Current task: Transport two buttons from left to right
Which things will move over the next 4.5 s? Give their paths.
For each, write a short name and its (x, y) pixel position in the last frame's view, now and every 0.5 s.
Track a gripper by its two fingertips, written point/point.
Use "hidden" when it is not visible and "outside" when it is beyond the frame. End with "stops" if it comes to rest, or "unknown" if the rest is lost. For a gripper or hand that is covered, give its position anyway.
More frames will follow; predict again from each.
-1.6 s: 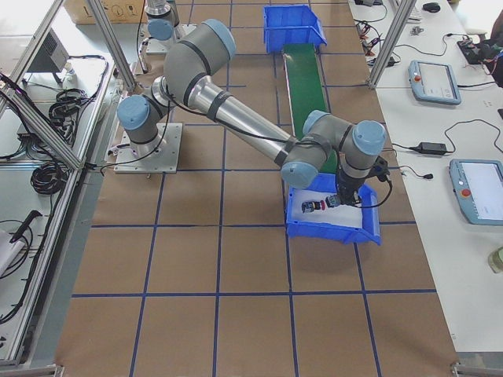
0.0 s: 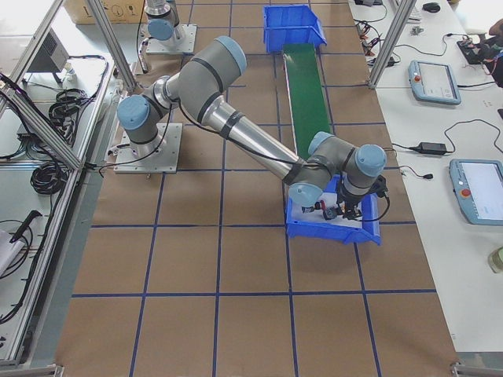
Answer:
robot's right gripper: (340, 204)/(346, 217) (350, 192)/(357, 206) (356, 141)/(364, 154) (338, 85)/(346, 98) (305, 48)/(314, 65) (266, 45)/(273, 62) (262, 49)/(268, 64) stops

